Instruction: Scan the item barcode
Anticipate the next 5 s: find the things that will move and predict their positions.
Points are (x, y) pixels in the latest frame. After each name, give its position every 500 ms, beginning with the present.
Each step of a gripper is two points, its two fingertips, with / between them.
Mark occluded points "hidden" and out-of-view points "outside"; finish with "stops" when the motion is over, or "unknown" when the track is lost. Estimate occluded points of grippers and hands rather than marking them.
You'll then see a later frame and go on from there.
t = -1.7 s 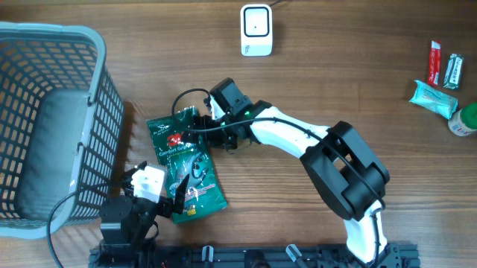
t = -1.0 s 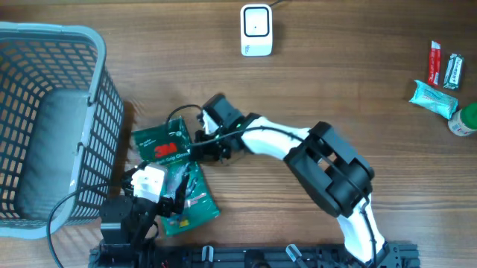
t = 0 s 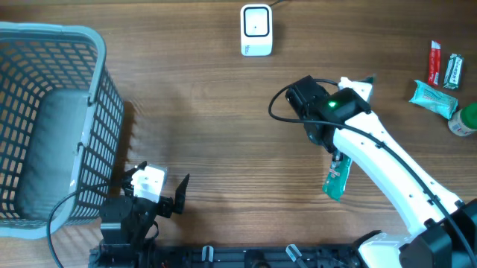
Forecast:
green 3M gloves packet: (349, 138) (354, 146) (337, 158) (312, 164) (314, 139) (315, 142) (299, 150) (291, 149) stops
robot's right gripper: (359, 130)/(359, 130) (368, 139)/(368, 139) (345, 132)/(346, 132) (340, 153)/(340, 152) (330, 117)/(330, 117) (349, 113)/(349, 113) (277, 144)/(288, 140) (246, 125)/(281, 121) (303, 88)/(346, 94) (286, 133)/(318, 139) (296, 147)/(320, 153)

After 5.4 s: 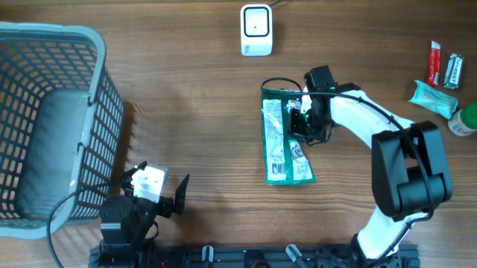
green 3M gloves packet: (286, 136) (326, 67) (331, 21) (289, 20) (263, 17) (256, 12) (251, 11) (236, 31) (309, 30) (411, 62) (423, 101)
robot's right gripper: (289, 138)/(290, 138) (358, 49)/(359, 50) outside (273, 12)/(274, 12) (242, 8)/(243, 8) (244, 3)/(245, 3) (232, 12)/(233, 12) (231, 42)/(231, 41) outside (418, 70)/(419, 70) (398, 57)/(437, 65)

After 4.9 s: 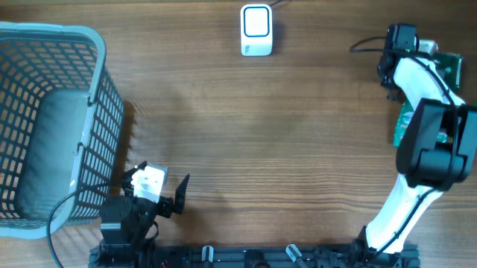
green 3M gloves packet: (426, 100) (415, 104) (410, 106) stops
robot's left gripper: (148, 164)/(184, 176) (148, 164)/(184, 176) (148, 164)/(184, 176) (148, 164)/(184, 176) (148, 164)/(184, 176) (148, 164)/(184, 176) (148, 164)/(184, 176) (148, 164)/(184, 176) (148, 164)/(184, 176) (147, 144)/(186, 157) (128, 146)/(167, 145)
robot's right gripper: (405, 80)/(440, 86) (415, 21)/(470, 40) (464, 82)/outside outside (425, 131)/(461, 143) (395, 124)/(426, 134) (371, 130)/(405, 139) (364, 133)/(402, 140) stops

